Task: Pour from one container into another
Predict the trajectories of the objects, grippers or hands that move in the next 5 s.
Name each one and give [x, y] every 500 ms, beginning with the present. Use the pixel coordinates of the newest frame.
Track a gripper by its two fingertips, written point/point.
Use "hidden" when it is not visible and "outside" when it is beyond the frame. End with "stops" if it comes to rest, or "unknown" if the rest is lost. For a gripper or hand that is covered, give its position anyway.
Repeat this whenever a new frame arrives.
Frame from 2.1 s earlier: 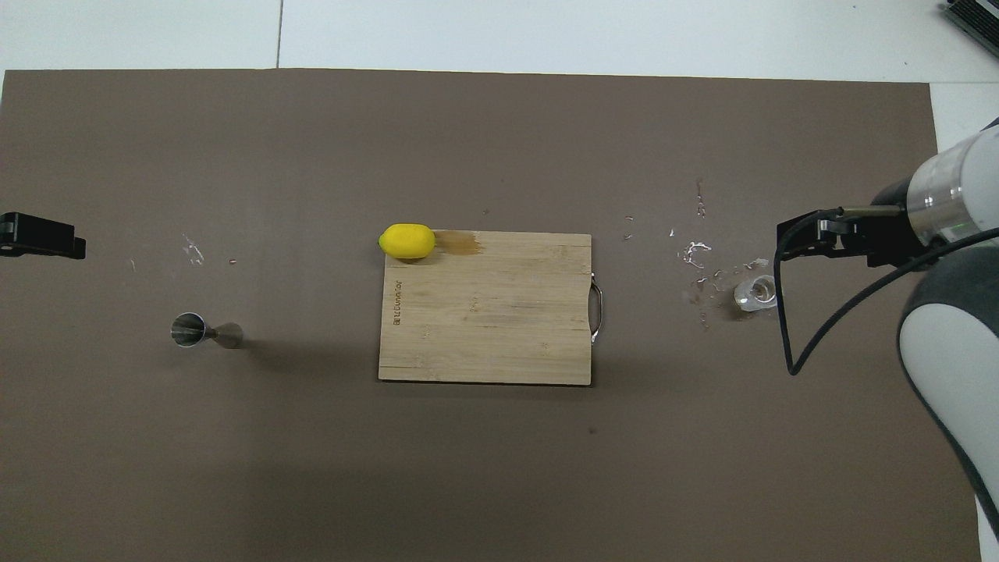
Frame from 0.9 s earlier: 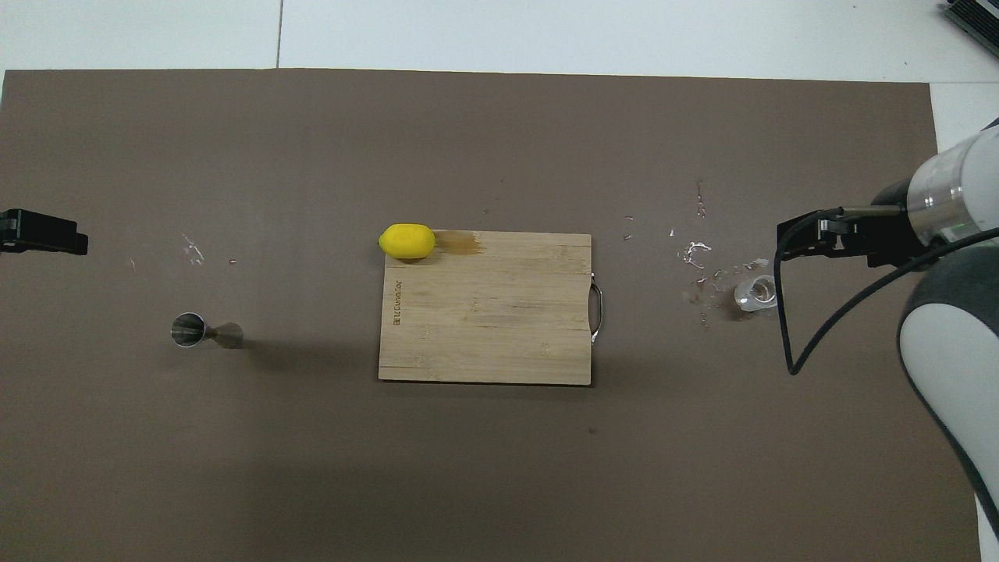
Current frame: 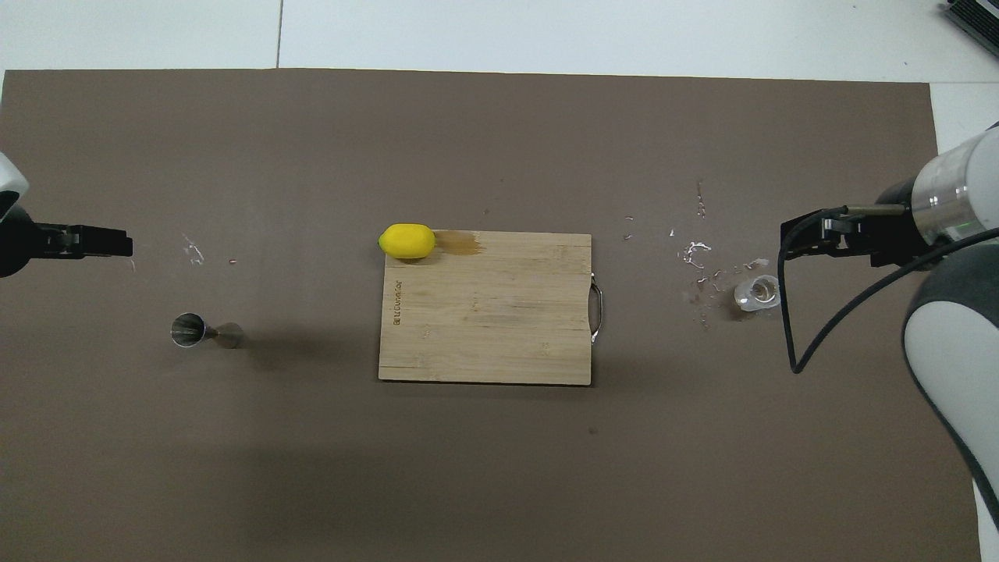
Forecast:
robot's left gripper: [123, 244]/[48, 245] [115, 265]/[43, 270] [140, 282]/[69, 284] [165, 288]/[95, 286] [166, 297]/[108, 291] [161, 295]/[126, 279] [150, 311]/[144, 276] [156, 336]/[161, 284] [160, 358]/[169, 301] [181, 348]/[188, 288] [204, 351]/[214, 292]
robot's right gripper: [871, 255]/[787, 250] [871, 255]/[787, 250] [870, 256]/[787, 250] [870, 256]/[787, 250] [870, 256]/[787, 250] [870, 256]/[787, 250] [871, 261]/[788, 246] [862, 272]/[787, 235] [836, 285]/[781, 224] [826, 276]/[795, 207] [835, 276]/[820, 211]

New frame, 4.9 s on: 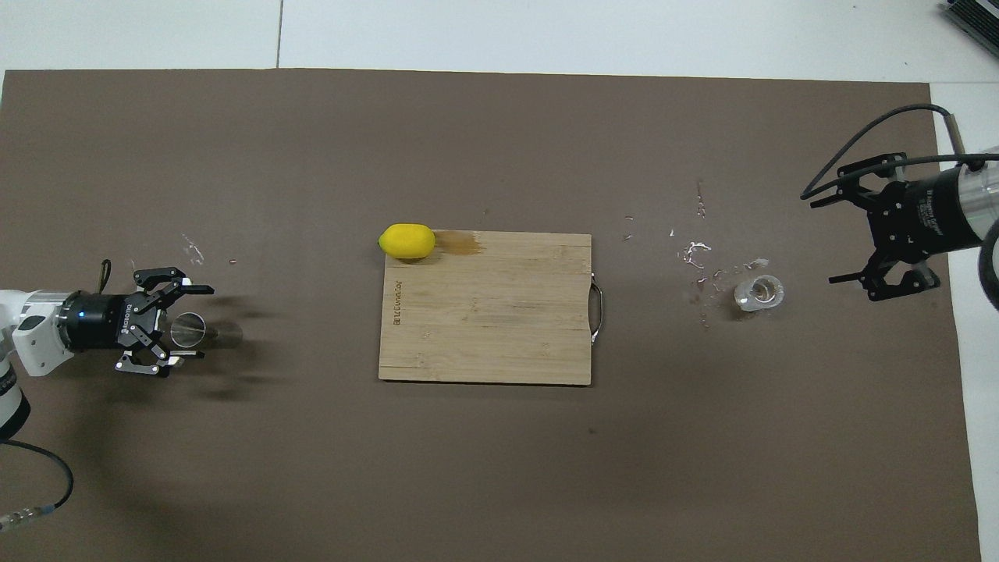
metal jigger: [204, 331] [204, 331] [204, 326] [216, 319] [280, 285] [297, 275] [435, 286] [519, 312] [524, 302] [525, 277] [536, 280]
robot's left gripper: [199, 351]/[208, 291] [206, 351]/[215, 294] [218, 329]/[220, 315] [225, 325]/[227, 311] [298, 296]/[301, 280] [338, 287]/[341, 268] [489, 286]/[487, 268] [557, 316]/[554, 301] [558, 302]/[555, 287] [558, 268]/[553, 253] [568, 274]/[564, 260]
robot's right gripper: [833, 275]/[815, 207] [831, 282]/[822, 224] [806, 292]/[799, 239] [777, 309]/[770, 261] [765, 313]/[759, 267] [763, 321]/[756, 272] [759, 323]/[751, 271] stops

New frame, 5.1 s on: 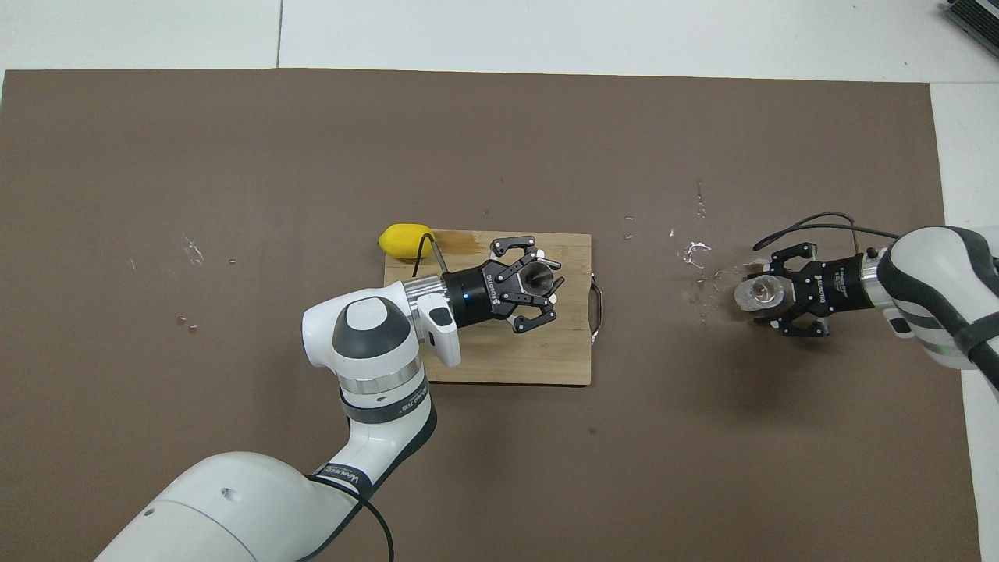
small clear glass: [757, 293] [757, 293] [758, 293] [751, 289] [728, 279] [689, 266] [640, 256] [604, 257] [585, 263] [584, 268] [577, 273]
robot's left gripper: [569, 273]/[565, 260] [572, 275]/[567, 261] [575, 276]/[570, 262] [580, 287]/[571, 260] [566, 312]/[547, 256] [549, 326]/[530, 271] [496, 331]/[482, 276] [431, 338]/[422, 282] [339, 349]/[340, 291] [243, 345]/[260, 288] [145, 322]/[175, 265]
robot's right gripper: [755, 317]/[749, 277] [753, 315]/[747, 277] [752, 313]/[747, 278] [753, 305]/[749, 276] [722, 295]/[720, 266] [682, 284]/[681, 253] [634, 276]/[634, 244] [600, 280]/[600, 247] [590, 282]/[588, 249] [589, 286]/[585, 253] [586, 289]/[578, 256]

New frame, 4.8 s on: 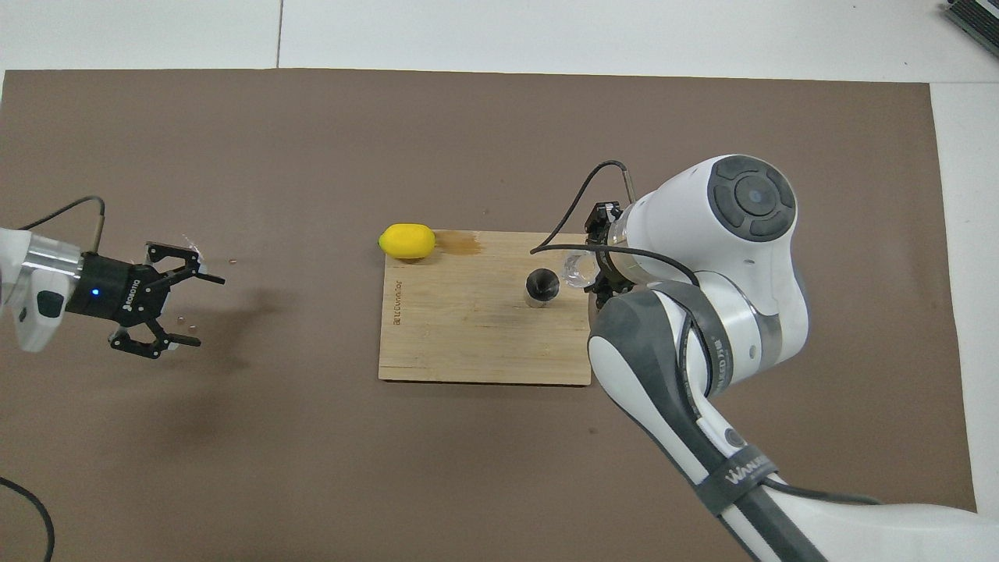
small clear glass: [582, 270] [569, 277] [567, 278] [570, 274] [574, 270] [587, 259] [623, 250] [700, 263] [751, 283] [786, 297] [799, 302]
robot's left gripper: [178, 335]/[201, 278] [126, 289]/[167, 231] [110, 282]/[152, 221] [83, 307]/[100, 235] [78, 327]/[43, 278] [78, 321]/[19, 298] [59, 302]/outside [41, 275]/outside [22, 262]/outside outside [63, 257]/outside
robot's right gripper: [589, 287]/[583, 254] [588, 288]/[578, 256] [583, 288]/[574, 256] [583, 287]/[574, 254] [580, 287]/[573, 254] [590, 278]/[586, 245] [634, 267]/[632, 235] [707, 284]/[704, 253] [761, 300]/[757, 270] [784, 314]/[779, 285] [794, 314]/[791, 285]

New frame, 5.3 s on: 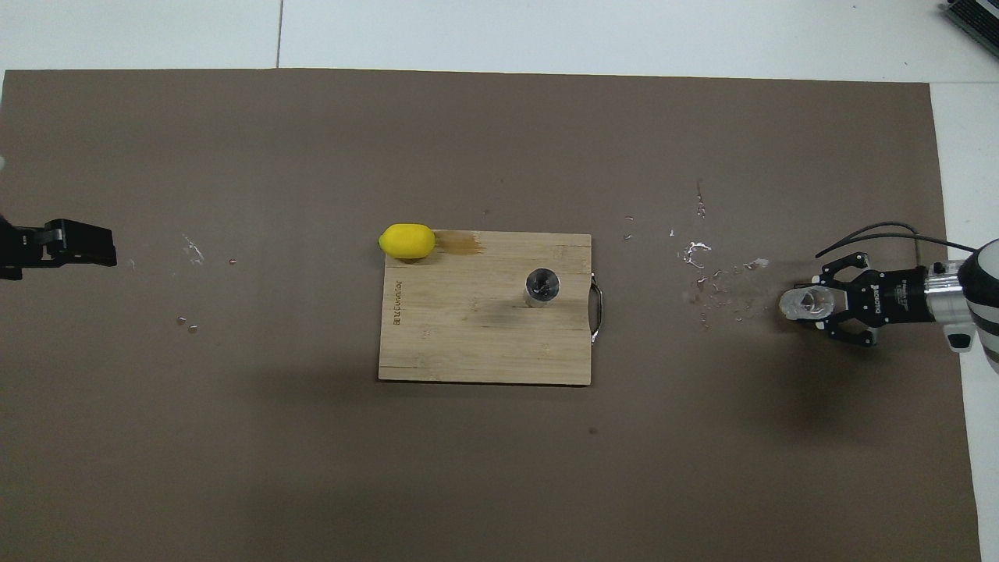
robot's left gripper: [109, 255]/[20, 268] [133, 254]/[43, 264] [130, 251]/[40, 262] [130, 251]/[40, 261] [129, 225]/[39, 235] [144, 215]/[57, 223] [151, 237]/[64, 246] [160, 238]/[75, 248] [168, 239]/[85, 249] [161, 245]/[78, 256] [153, 222]/[69, 234]
robot's right gripper: [798, 316]/[795, 287] [796, 320]/[793, 291] [805, 330]/[799, 280] [829, 315]/[824, 257] [801, 332]/[777, 277] [750, 349]/[700, 316] [741, 326]/[678, 310] [799, 263]/[728, 246] [881, 219]/[803, 208] [896, 230]/[814, 220] [917, 254]/[833, 243]

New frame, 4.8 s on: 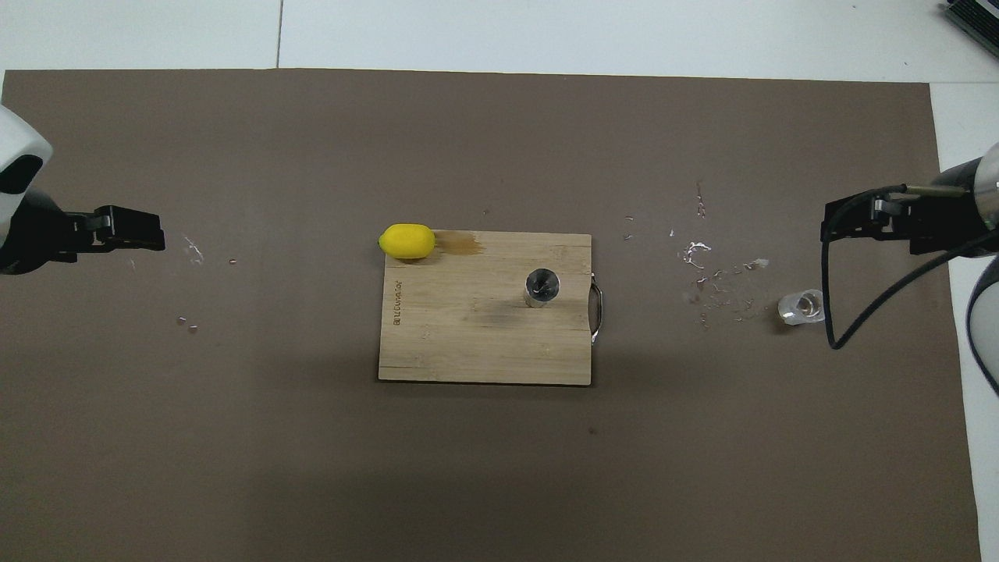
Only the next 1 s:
robot's left gripper: [155, 239]/[71, 251] [138, 203]/[54, 217] [106, 218]/[21, 235]
robot's right gripper: [910, 242]/[827, 231] [919, 263]/[834, 252] [921, 269]/[836, 257]

